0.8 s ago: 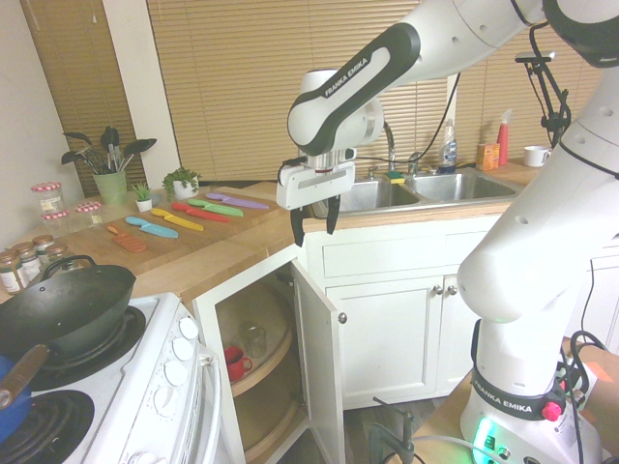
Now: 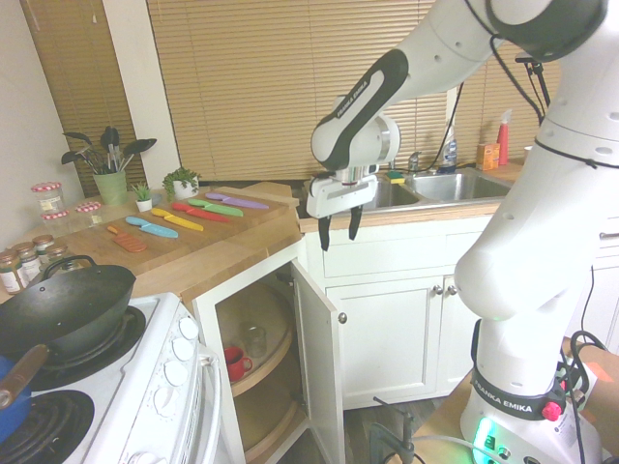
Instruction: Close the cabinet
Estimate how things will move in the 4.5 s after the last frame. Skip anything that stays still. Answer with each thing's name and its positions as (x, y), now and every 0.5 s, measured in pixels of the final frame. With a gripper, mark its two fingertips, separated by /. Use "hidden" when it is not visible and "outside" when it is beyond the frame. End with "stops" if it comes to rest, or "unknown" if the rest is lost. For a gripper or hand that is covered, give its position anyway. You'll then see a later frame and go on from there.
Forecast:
white cabinet door: (321, 366) (321, 366) (321, 366) (321, 366) (321, 366) (321, 366) (321, 366) (319, 368) (309, 371) (286, 369)
robot gripper: (325, 250)/(352, 240) (326, 270)/(351, 261) (326, 288)/(350, 280) (327, 297)/(349, 291) (327, 299)/(347, 293) (329, 298)/(341, 295) (329, 297)/(335, 296) (327, 301)/(330, 300) (312, 306)/(316, 303) (279, 309)/(283, 307)

